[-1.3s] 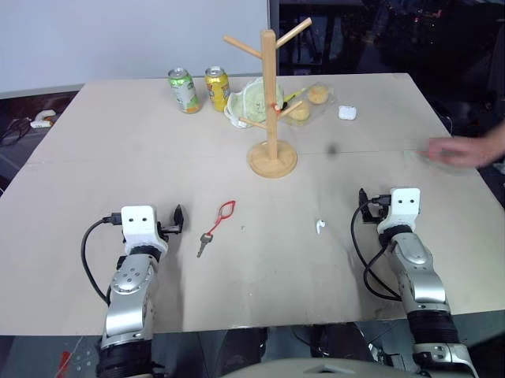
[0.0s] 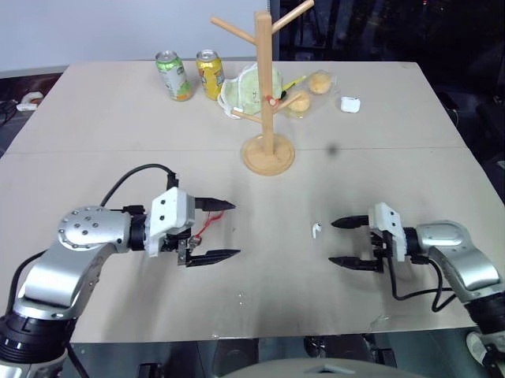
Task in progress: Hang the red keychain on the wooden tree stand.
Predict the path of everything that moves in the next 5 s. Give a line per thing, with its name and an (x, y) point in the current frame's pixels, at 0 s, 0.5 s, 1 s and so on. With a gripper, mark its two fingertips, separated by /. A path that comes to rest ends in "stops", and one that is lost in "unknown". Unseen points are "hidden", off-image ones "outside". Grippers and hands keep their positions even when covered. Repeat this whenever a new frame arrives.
white earbud: (316, 230) (315, 227) (314, 225) (312, 224) (339, 187) (377, 163) hidden hidden hidden hidden hidden
left gripper: (236, 206)/(241, 251) (240, 211)/(243, 256) (243, 207)/(246, 253) (244, 208)/(247, 254) (255, 189)/(259, 235) (267, 172)/(272, 216) (268, 168)/(275, 211) (250, 163)/(262, 202) (220, 171)/(241, 200) (207, 196)/(235, 214) (208, 206)/(222, 213)
right gripper: (331, 224)/(328, 258) (320, 214)/(318, 246) (315, 213)/(312, 234) (313, 216)/(312, 227) (341, 183)/(339, 189) (380, 162)/(377, 165) (404, 157)/(382, 164) (385, 147)/(358, 161) (341, 155)/(325, 180) (324, 170)/(314, 203) (317, 176)/(309, 212)

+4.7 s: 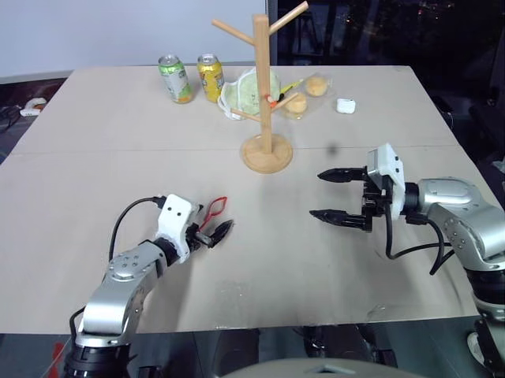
red keychain with key: (206, 226) (203, 223) (210, 206) (237, 153) (251, 130) (259, 118) (260, 117) (260, 119) (264, 118) (269, 117) (270, 117)
left gripper: (202, 206)/(233, 220) (211, 206)/(215, 209) (212, 193)/(216, 196) (238, 143)/(241, 148) (252, 121)/(255, 125) (260, 109)/(264, 113) (261, 105)/(265, 109) (260, 106)/(264, 111) (251, 109)/(264, 123) (243, 112)/(265, 135) (232, 125)/(258, 154)
right gripper: (317, 176)/(309, 212) (317, 176)/(309, 213) (322, 162)/(309, 198) (330, 140)/(312, 180) (335, 124)/(314, 166) (339, 118)/(316, 160) (342, 119)/(318, 160) stops

